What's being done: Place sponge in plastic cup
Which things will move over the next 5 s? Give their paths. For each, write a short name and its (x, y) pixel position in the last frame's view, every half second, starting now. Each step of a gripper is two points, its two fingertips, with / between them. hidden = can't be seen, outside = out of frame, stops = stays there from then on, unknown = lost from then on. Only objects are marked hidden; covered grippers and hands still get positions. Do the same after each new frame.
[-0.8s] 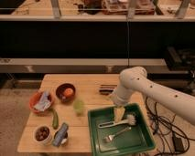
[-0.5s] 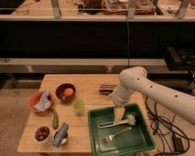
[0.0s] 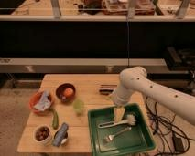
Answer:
blue sponge: (61, 134) (61, 134) (61, 134) (61, 134) (61, 134) (61, 134) (61, 134) (61, 134) (61, 135) (61, 133) (64, 123)
robot's right gripper: (115, 120)/(107, 100) (115, 120)/(107, 100) (115, 120)/(107, 100) (115, 121)/(106, 100) (99, 126)/(85, 106) (83, 136)/(64, 118) (78, 140)/(56, 125) (77, 140)/(56, 126) (70, 138)/(56, 128) (65, 133)/(62, 131) (67, 119)/(66, 118)

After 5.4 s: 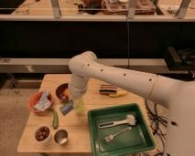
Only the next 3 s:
blue sponge: (69, 107) (70, 102) (72, 102) (73, 101) (74, 102) (75, 103) (76, 103)
robot's right gripper: (72, 104)/(71, 103) (73, 100)/(73, 98) (76, 101)/(76, 100) (77, 100)/(76, 99) (78, 102)/(75, 96) (81, 107)/(73, 92) (82, 108)/(74, 92)

